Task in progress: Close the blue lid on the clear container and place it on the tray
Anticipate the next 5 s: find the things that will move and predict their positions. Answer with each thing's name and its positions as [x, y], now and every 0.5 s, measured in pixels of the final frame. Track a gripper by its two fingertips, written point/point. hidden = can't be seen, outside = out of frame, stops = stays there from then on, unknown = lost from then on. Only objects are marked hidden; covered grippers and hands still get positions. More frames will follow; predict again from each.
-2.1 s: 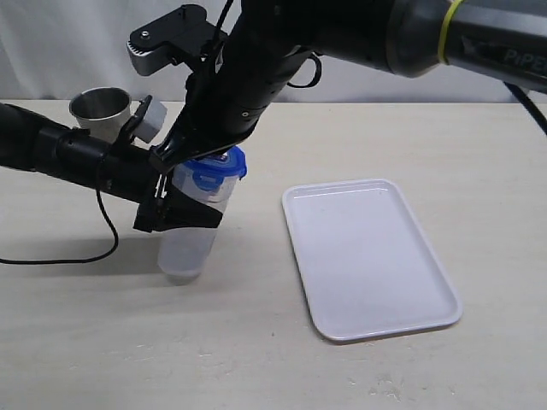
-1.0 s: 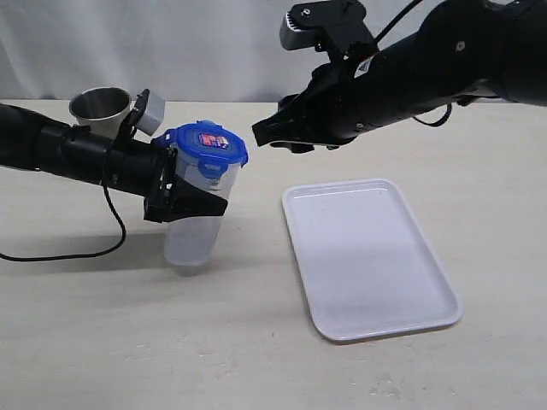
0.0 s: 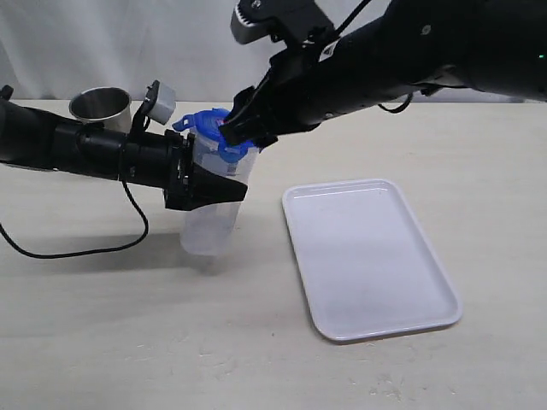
clear container with blue lid: [215, 181] [218, 173] [211, 167] [216, 133] [223, 134] [229, 136] [285, 167] [335, 173] [342, 173] stops
left gripper: [246, 192]/[238, 162] [248, 182]/[241, 154] [240, 176]/[234, 149] [246, 138]/[238, 118] [251, 134]/[243, 117] [253, 139]/[244, 122] [248, 178]/[233, 153] [248, 182]/[233, 155] [265, 151]/[262, 143] [263, 100]/[263, 94] [280, 113]/[281, 107]
right gripper: [227, 143]/[220, 129] [250, 165]/[245, 151] [238, 188]/[232, 175] [253, 165]/[242, 150] [272, 156]/[260, 137] [276, 155]/[264, 135] [276, 156]/[263, 135] [371, 115]/[366, 100] [383, 139]/[382, 126] [405, 153]/[405, 139] [398, 188]/[397, 172]

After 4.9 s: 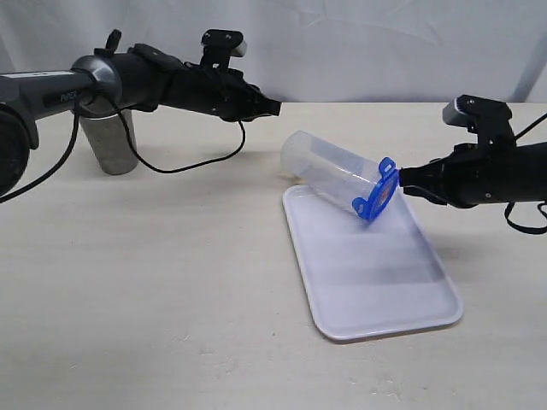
clear container with blue lid: [342, 173] [342, 173] [345, 173] [356, 174] [344, 177] [344, 177] [344, 178] [346, 175] [348, 175] stops
left gripper: [279, 110]/[280, 104] [283, 127]/[285, 121] [292, 165]/[295, 159] [301, 189]/[305, 182] [281, 176]/[286, 168] [280, 178]/[285, 170] [279, 180]/[285, 172] [284, 187]/[291, 179] [286, 190]/[293, 181] stops
right gripper: [401, 185]/[399, 171] [390, 194]/[392, 175] [375, 179]/[377, 164] [337, 147]/[335, 134] [352, 147]/[345, 133] [345, 170]/[337, 159] [338, 194]/[330, 184] [331, 197]/[323, 188] stops

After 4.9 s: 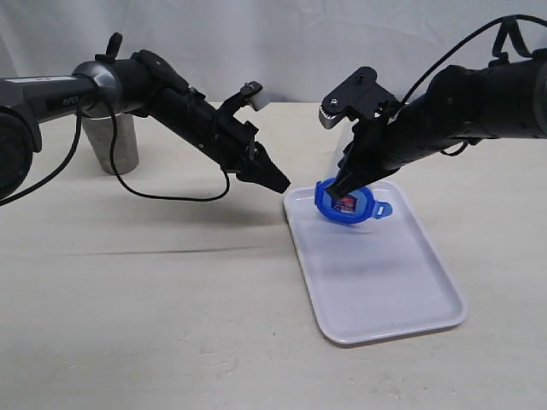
clear container with blue lid: [351, 174] [350, 168] [350, 167] [356, 149] [356, 145] [338, 146] [284, 155] [231, 173] [217, 182] stops
left gripper: [283, 191]/[290, 183] [283, 191]/[290, 183] [283, 191]/[290, 183] [279, 192]/[286, 184] [285, 159]/[292, 152] [259, 144]/[266, 136] [244, 139]/[252, 131] [251, 162]/[253, 143] [246, 181]/[242, 153] [226, 149]/[223, 125] [221, 181]/[217, 151]
right gripper: [332, 197]/[326, 190] [328, 192]/[321, 184] [327, 191]/[320, 183] [329, 211]/[321, 202] [386, 120]/[383, 108] [372, 123]/[369, 112] [327, 140]/[323, 131] [287, 158]/[282, 147] [282, 161]/[278, 151] [283, 160]/[279, 150] [308, 147]/[303, 137]

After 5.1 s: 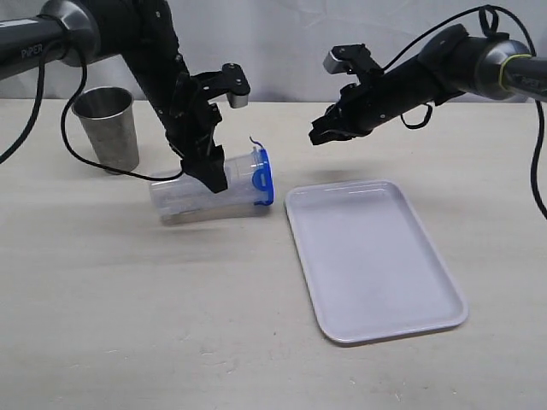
clear container with blue lid: [215, 184] [220, 192] [219, 197] [256, 144] [287, 121] [285, 151] [274, 178] [271, 184] [269, 185] stops
left gripper: [220, 191]/[217, 161] [215, 210]/[210, 176] [226, 225]/[218, 187] [265, 174]/[247, 135] [295, 156]/[276, 113] [292, 187]/[281, 142] [281, 216]/[274, 173] [275, 224]/[269, 181] [271, 226]/[266, 183] [268, 226]/[263, 182] [265, 225]/[261, 182]
right gripper: [314, 144]/[309, 134] [315, 144]/[311, 134] [315, 145]/[310, 135] [357, 88]/[355, 75] [370, 92]/[368, 70] [348, 118]/[345, 99] [336, 130]/[330, 117] [317, 146]/[310, 135] [296, 159]/[288, 149] [290, 163]/[282, 154] [284, 167]/[276, 158]

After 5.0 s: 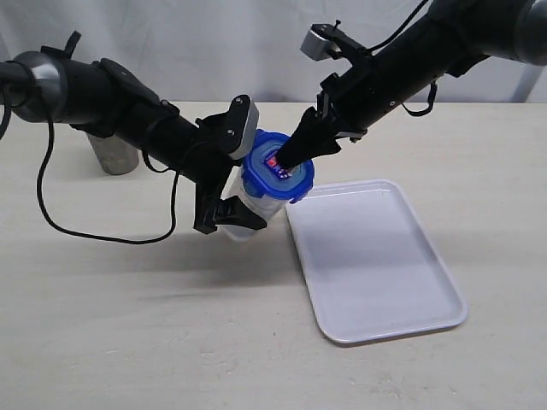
clear container with blue lid: [265, 185] [256, 185] [248, 185] [239, 189] [233, 192] [231, 199] [221, 210] [215, 220] [223, 213] [249, 197] [302, 167]
left gripper: [265, 225]/[261, 182] [255, 224]/[253, 177] [244, 222]/[246, 171] [236, 223]/[241, 170] [232, 225]/[239, 171] [230, 231]/[239, 176] [221, 240]/[233, 185] [215, 248]/[229, 194] [223, 242]/[235, 187] [252, 226]/[258, 174] [313, 196]/[308, 153]
right gripper: [284, 167]/[276, 158] [290, 156]/[281, 146] [296, 144]/[286, 133] [315, 168]/[284, 156] [326, 196]/[274, 184] [325, 201]/[269, 188] [323, 213]/[268, 201] [321, 222]/[267, 212] [321, 212]/[268, 201] [325, 180]/[282, 168] [335, 116]/[315, 102]

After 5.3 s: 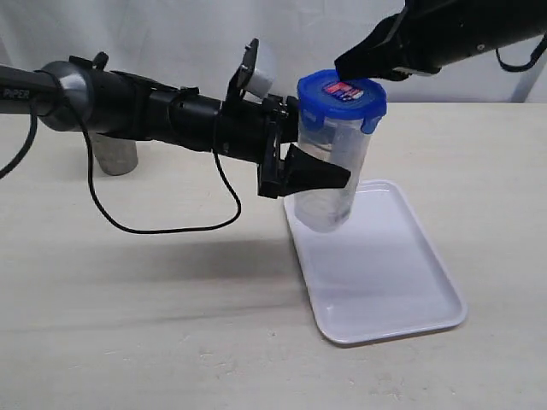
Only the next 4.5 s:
clear container with blue lid: [334, 149] [353, 182] [366, 206] [348, 180] [319, 132] [330, 132] [342, 132] [365, 138] [409, 181] [400, 198]
left gripper: [349, 179]/[338, 141] [370, 213]/[361, 172] [383, 237]/[375, 194] [355, 212]/[357, 170] [312, 167]/[327, 126] [317, 165]/[336, 124] [321, 164]/[345, 121] [353, 174]/[369, 129] [421, 220]/[415, 175] [420, 233]/[409, 190]
right gripper: [341, 78]/[335, 62] [351, 102]/[346, 85] [374, 111]/[371, 94] [417, 76]/[413, 60] [463, 23]/[458, 10] [468, 21]/[463, 9] [474, 20]/[469, 8] [478, 19]/[473, 8] [478, 19]/[473, 10] [466, 30]/[465, 14]

